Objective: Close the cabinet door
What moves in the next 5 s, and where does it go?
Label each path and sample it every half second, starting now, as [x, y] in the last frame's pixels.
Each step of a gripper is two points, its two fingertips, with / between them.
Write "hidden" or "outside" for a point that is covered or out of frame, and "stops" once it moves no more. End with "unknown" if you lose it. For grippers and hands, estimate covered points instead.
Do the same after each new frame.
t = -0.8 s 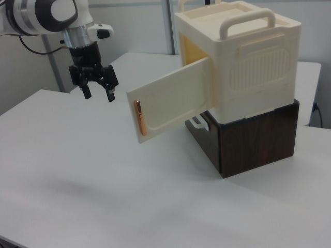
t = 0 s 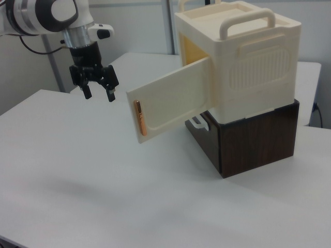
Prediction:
cream cabinet door with copper handle: [173, 99] [173, 99] [173, 99] [173, 99] [173, 99] [173, 99] [173, 98] [171, 91] [169, 84] [177, 79] [188, 74]
gripper: [112, 101]/[90, 99] [111, 102]/[92, 100] [103, 99]/[102, 98] [112, 80]/[112, 80] [127, 66]/[127, 66] [156, 68]/[156, 68] [167, 85]/[167, 85] [162, 91]/[162, 91] [178, 71]/[178, 70] [183, 69]/[183, 69] [192, 66]/[192, 66]

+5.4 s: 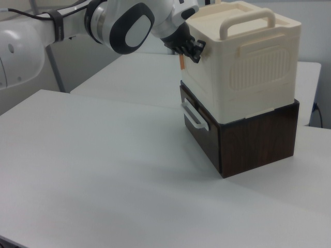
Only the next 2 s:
gripper: [198, 61]/[197, 60] [190, 66]/[190, 66] [160, 81]/[160, 81] [119, 91]/[118, 91] [108, 93]/[102, 93]

